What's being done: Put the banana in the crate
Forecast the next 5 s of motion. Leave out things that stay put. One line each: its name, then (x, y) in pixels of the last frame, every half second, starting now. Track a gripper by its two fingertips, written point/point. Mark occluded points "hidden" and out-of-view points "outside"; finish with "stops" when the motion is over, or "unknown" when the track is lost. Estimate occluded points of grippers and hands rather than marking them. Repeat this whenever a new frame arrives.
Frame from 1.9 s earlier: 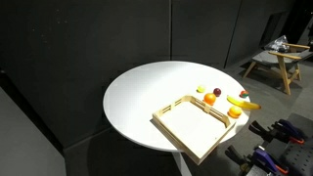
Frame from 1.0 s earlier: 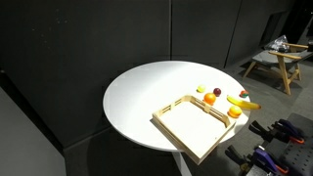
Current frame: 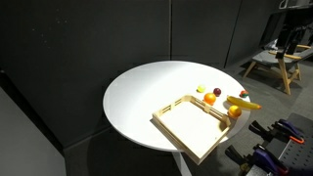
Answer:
gripper: (291, 55)/(280, 59) (277, 62)/(267, 66) (266, 68)/(256, 73) (261, 72)/(252, 78) (261, 72)/(252, 78) (254, 77)/(245, 82) (251, 82)/(242, 88) (252, 86)/(243, 92) (249, 89)/(242, 95) (245, 92)/(238, 98) (244, 95)/(236, 101)

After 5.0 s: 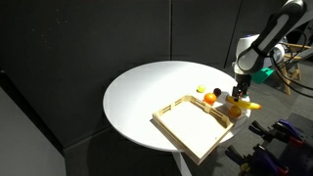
yellow banana: (243, 104) (243, 104) (243, 104) (244, 103) (246, 102) (249, 101) (252, 92) (250, 92) (245, 97) (241, 102) (241, 103)
gripper: (244, 95)/(236, 101) (245, 97)/(237, 103) (245, 97)/(237, 103) (243, 97)/(235, 103) (241, 100)/(237, 103) (244, 97)/(240, 100) (247, 90)/(243, 93) (244, 90)/(242, 94) (239, 96)/(237, 100) (235, 101)/(235, 106) (235, 101)/(235, 106)

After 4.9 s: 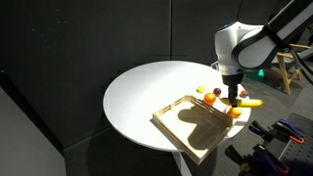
yellow banana: (241, 103) (241, 103) (235, 102) (227, 105) (220, 109) (212, 113) (205, 121) (204, 128) stops
gripper: (235, 101)/(235, 106) (235, 101)/(235, 106) (229, 100)/(229, 105) (221, 102)/(222, 108) (216, 106)/(217, 112) (207, 111)/(209, 117) (202, 115)/(203, 121) (200, 111)/(202, 123) (206, 105)/(207, 117) (221, 94)/(219, 107) (237, 82)/(230, 92)

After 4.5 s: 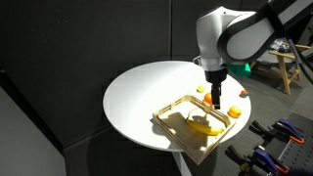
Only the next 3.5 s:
gripper: (219, 95)/(218, 107) (236, 83)/(230, 94) (249, 71)/(240, 79) (251, 65)/(241, 72) (251, 61)/(241, 67) stops

